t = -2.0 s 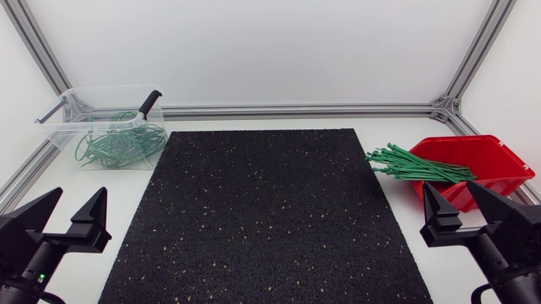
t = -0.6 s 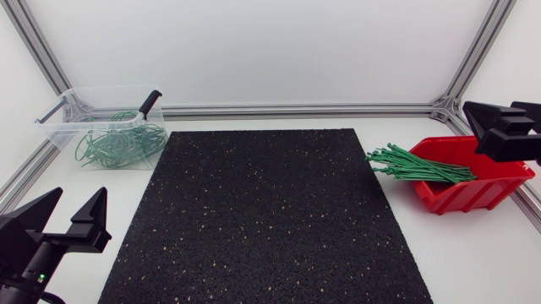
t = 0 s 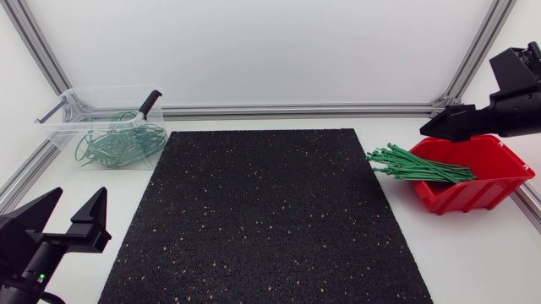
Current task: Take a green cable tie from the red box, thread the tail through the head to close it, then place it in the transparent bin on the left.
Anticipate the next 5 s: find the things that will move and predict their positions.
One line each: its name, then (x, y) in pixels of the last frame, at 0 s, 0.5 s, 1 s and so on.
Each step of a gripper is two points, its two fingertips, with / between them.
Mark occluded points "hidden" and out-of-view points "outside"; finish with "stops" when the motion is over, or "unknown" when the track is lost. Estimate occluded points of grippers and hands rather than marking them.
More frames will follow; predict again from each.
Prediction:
green cable tie: (434, 175) (434, 175) (434, 175) (434, 175) (434, 175) (434, 175) hidden hidden hidden hidden (461, 151)
green cable tie: (431, 178) (431, 178) (431, 178) (431, 178) (431, 178) (432, 180) (434, 185) (436, 188) stops
robot's right gripper: (415, 134)/(449, 129) (417, 170)/(434, 149) (415, 208)/(413, 175) (400, 211)/(396, 181) (399, 206)/(394, 176) (401, 192)/(398, 163) (400, 209)/(396, 187) (412, 203)/(409, 192) (414, 195)/(413, 192) (421, 185)/(421, 184) (439, 124)/(439, 124)

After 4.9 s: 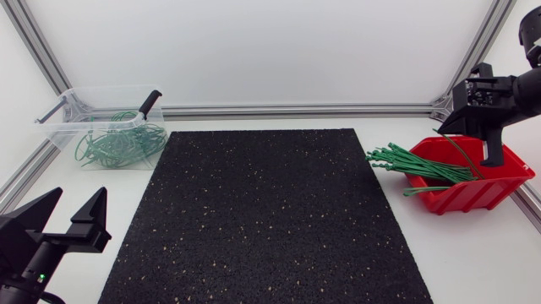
green cable tie: (462, 152) (460, 146) (444, 140) (450, 85) (369, 145) (298, 181) (252, 187) (250, 198) (257, 211) (264, 224) (264, 224)
robot's right gripper: (437, 133)/(437, 133) (439, 125)/(439, 125) (434, 100)/(434, 100) (460, 19)/(460, 19) (359, 93)/(359, 93) (289, 107)/(289, 107) (268, 110)/(268, 110) (282, 145)/(282, 145) (301, 173)/(313, 180) (283, 165)/(311, 160) (266, 215)/(281, 183)

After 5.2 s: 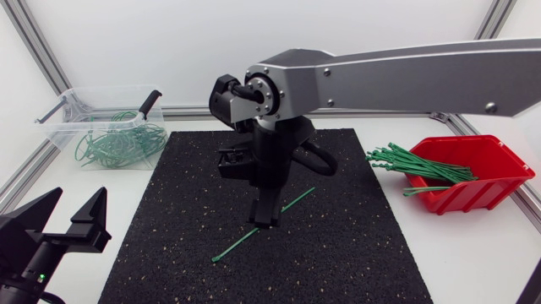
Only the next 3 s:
robot's right gripper: (261, 230)/(267, 193) (247, 257)/(236, 214) (218, 273)/(205, 231) (215, 272)/(204, 244) (216, 263)/(210, 249) (216, 263)/(211, 252) (215, 264)/(212, 257)

